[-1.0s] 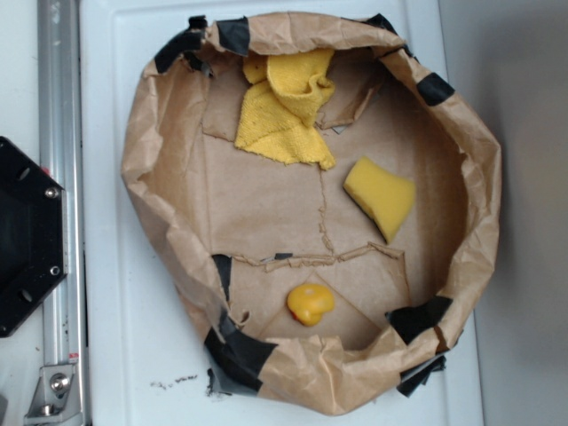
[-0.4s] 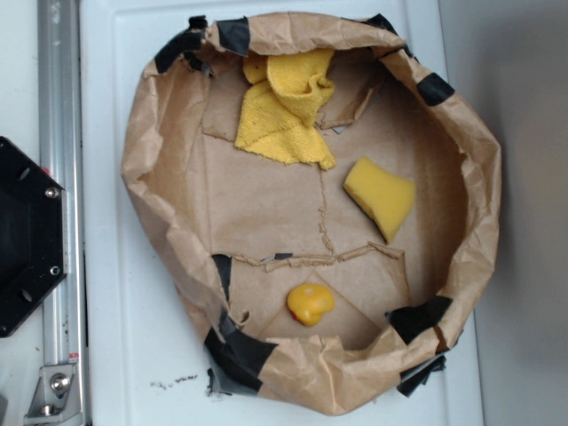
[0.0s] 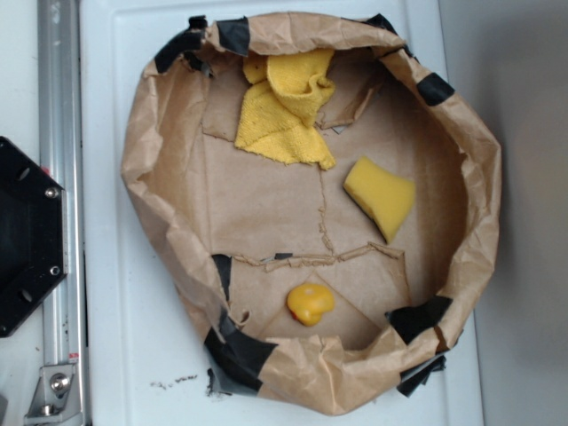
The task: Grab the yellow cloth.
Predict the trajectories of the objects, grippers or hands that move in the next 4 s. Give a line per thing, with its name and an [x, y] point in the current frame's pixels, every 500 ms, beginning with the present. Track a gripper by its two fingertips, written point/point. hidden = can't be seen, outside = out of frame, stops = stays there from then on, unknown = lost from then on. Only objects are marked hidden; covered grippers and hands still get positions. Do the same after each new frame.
yellow cloth: [285, 108] [285, 108] [285, 108] [285, 108] [284, 108] [283, 107] [277, 109] [269, 111] [261, 114]
black robot gripper: outside outside outside [266, 84]/[302, 195] [270, 83]/[321, 156] [268, 70]/[304, 112] [267, 74]/[294, 103] [266, 81]/[286, 104] [264, 89]/[279, 105]

